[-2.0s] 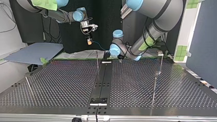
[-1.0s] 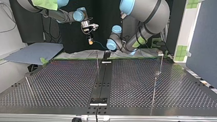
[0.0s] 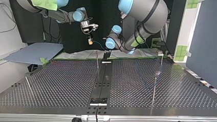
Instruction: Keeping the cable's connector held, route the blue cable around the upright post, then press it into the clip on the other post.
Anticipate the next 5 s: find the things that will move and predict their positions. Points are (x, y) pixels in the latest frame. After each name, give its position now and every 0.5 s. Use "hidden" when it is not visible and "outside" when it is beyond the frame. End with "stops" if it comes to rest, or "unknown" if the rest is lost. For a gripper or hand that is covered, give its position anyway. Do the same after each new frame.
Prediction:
blue cable: (137, 62) (137, 62) (137, 62) (138, 61) (137, 61) (136, 62) (136, 62) (135, 62) (133, 62) (132, 62) (131, 62)
robot's left gripper: (105, 50) (107, 51) (108, 52) (107, 51) (106, 53) (105, 55) (105, 55) (105, 56) (105, 57) (106, 57) (103, 57)
robot's right gripper: (91, 42) (91, 42) (91, 43) (89, 44) (88, 47) (86, 47) (85, 47) (83, 48) (81, 49) (79, 52) (78, 53)

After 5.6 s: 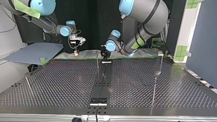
robot's left gripper: (102, 57) (102, 57) (102, 59) (102, 59) (103, 60) (105, 61) (106, 60) (106, 58) (104, 57) (102, 56) (102, 52)
robot's right gripper: (77, 53) (76, 54) (75, 55) (75, 54) (74, 55) stops

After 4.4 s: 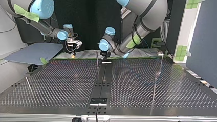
robot's left gripper: (102, 57) (102, 54) (99, 52) (99, 51) (99, 51) (99, 51) (99, 51) (100, 51) (102, 51) (103, 52) (105, 52)

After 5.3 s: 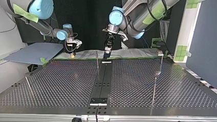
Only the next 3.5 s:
robot's left gripper: (106, 51) (110, 46) (114, 40) (118, 34) (120, 32) stops

